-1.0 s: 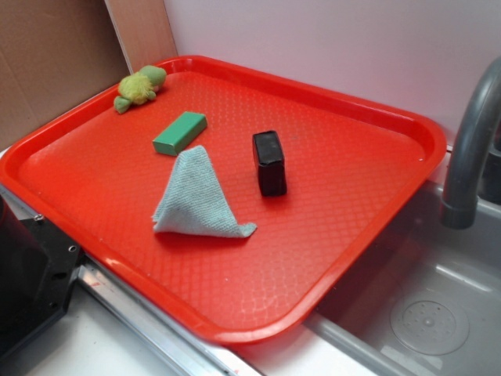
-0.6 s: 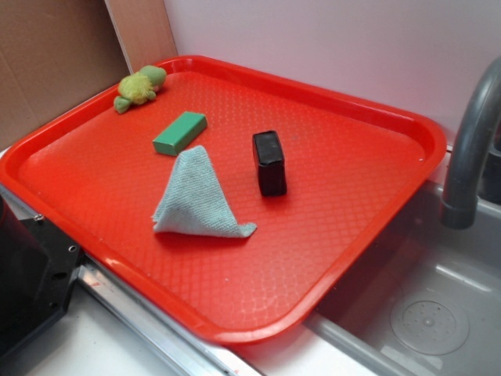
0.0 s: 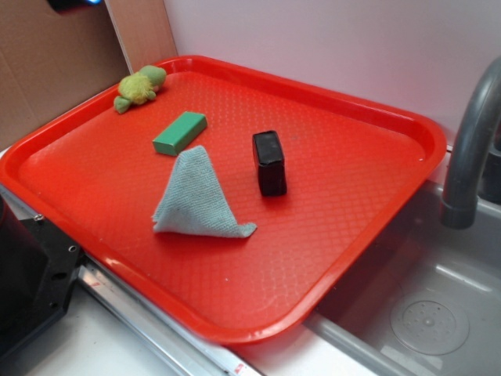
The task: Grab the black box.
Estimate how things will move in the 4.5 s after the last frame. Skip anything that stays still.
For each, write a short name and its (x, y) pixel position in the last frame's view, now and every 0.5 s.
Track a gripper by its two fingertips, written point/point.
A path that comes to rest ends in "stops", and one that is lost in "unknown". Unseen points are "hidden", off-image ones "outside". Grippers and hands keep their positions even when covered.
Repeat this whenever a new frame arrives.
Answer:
black box: (269, 163) (269, 163) (269, 163) (269, 163) (269, 163) (270, 163) (279, 162) (278, 144) (218, 67) (142, 0)
robot's right gripper: (102, 18)/outside (142, 18)/outside (143, 19)/outside (210, 87)/(280, 69) (248, 141)/(315, 137) (252, 167)/(319, 172) (252, 182)/(318, 189) (260, 175)/(309, 183) (205, 87)/(243, 90) outside

